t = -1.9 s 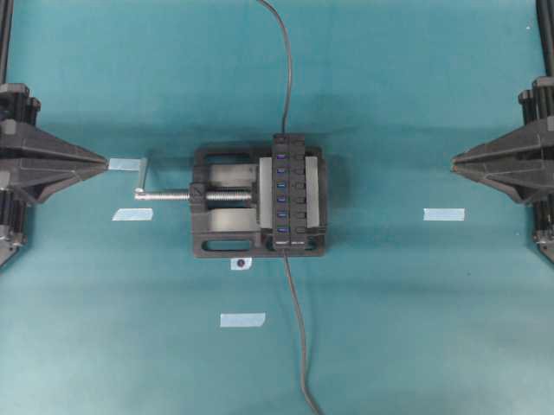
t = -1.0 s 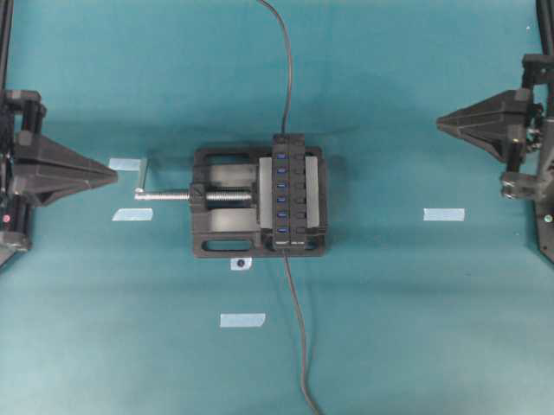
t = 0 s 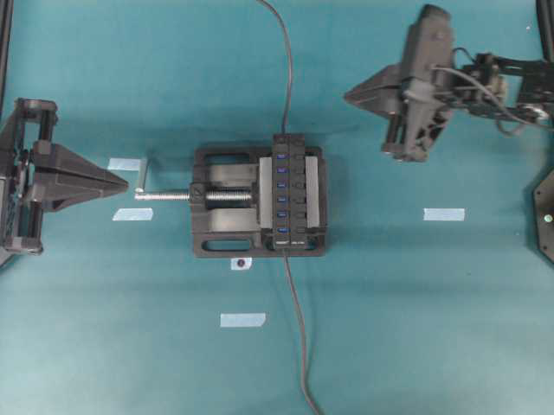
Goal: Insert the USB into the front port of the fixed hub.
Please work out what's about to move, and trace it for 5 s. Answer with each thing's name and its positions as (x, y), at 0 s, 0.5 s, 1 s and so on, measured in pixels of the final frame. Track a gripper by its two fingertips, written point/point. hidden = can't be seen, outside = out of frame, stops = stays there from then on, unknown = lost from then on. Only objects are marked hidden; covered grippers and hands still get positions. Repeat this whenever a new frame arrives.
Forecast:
robot's right gripper: (346, 95)/(347, 95) (317, 115)/(317, 115) (301, 131)/(301, 131) (302, 137)/(302, 136) (288, 157)/(292, 111) (283, 158)/(287, 112) (278, 153)/(282, 108) (274, 152)/(279, 107) (276, 139)/(277, 124) (275, 136)/(276, 132) (276, 134)/(276, 130)

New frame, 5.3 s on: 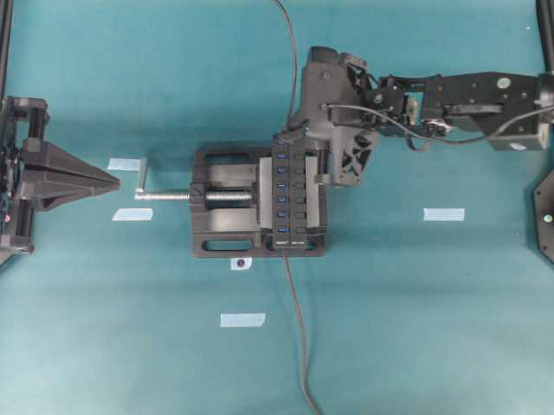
black USB plug with cable: (282, 137) (285, 150) (284, 173) (284, 195) (284, 215) (283, 220) (280, 227) stops
robot's right gripper: (281, 133)/(281, 129) (280, 147)/(281, 143) (280, 165)/(280, 160) (282, 192)/(282, 188) (280, 212)/(280, 208) (279, 216)/(279, 212) (275, 225)/(276, 221) stops

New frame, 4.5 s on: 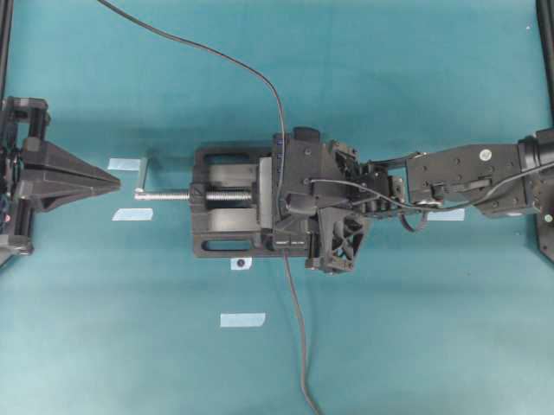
robot's right gripper: (276, 223)/(276, 220) (279, 224)/(279, 220) (283, 224)/(283, 220) (285, 225)/(285, 221) (281, 224)/(281, 220) (279, 221)/(279, 217) (281, 222)/(281, 218) (282, 229)/(282, 225) (286, 231)/(286, 227) (289, 231)/(289, 227) (282, 233)/(282, 229)

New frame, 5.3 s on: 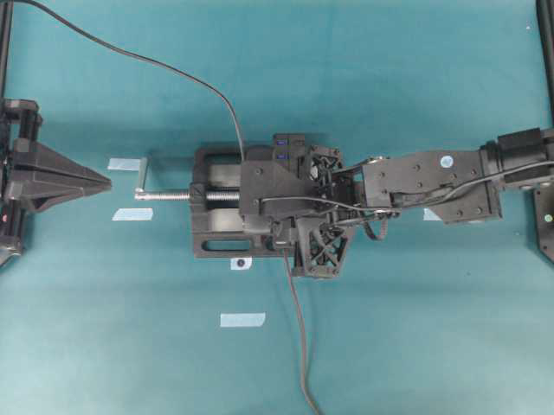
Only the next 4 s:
robot's right gripper: (284, 231)/(284, 227) (285, 231)/(285, 227) (286, 230)/(286, 226) (278, 231)/(280, 203) (281, 228)/(285, 186) (303, 231)/(306, 187) (326, 233)/(327, 189) (352, 233)/(353, 189) unknown

